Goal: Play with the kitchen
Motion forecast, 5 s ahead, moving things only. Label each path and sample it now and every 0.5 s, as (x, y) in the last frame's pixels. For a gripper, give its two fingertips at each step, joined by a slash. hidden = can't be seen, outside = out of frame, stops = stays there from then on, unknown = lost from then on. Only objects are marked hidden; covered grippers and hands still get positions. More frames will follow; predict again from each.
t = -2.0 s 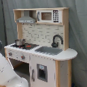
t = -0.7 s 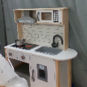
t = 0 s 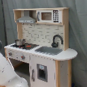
white robot gripper: outside outside outside outside outside (10, 58)/(11, 53) (12, 58)/(13, 53) (15, 58)/(15, 53) (17, 58)/(17, 52) (20, 59)/(19, 54) (21, 60)/(21, 55)

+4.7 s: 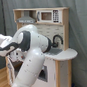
white toy oven door with gray handle: (11, 76) (11, 76) (11, 76) (11, 76) (11, 76) (11, 76) (11, 76) (11, 76) (11, 76) (10, 76) (9, 76)
white robot gripper: (20, 60)/(20, 54) (22, 61)/(22, 55) (22, 62)/(24, 57) (23, 64)/(25, 59) (22, 67)/(25, 62) (21, 69)/(24, 65) (20, 70)/(23, 66) (20, 71)/(22, 66) (18, 72)/(19, 67) (16, 73)/(16, 69) (12, 74)/(13, 69)

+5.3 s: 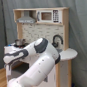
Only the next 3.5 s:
white toy oven door with gray handle: (8, 76) (6, 76) (4, 76) (3, 75) stops
white robot gripper: (10, 75)/(10, 70) (6, 75)/(7, 70) (3, 75)/(4, 70) (1, 74)/(2, 69) (0, 72)/(1, 68) (0, 72)/(0, 67) (1, 71)/(1, 66) (2, 70)/(1, 65)

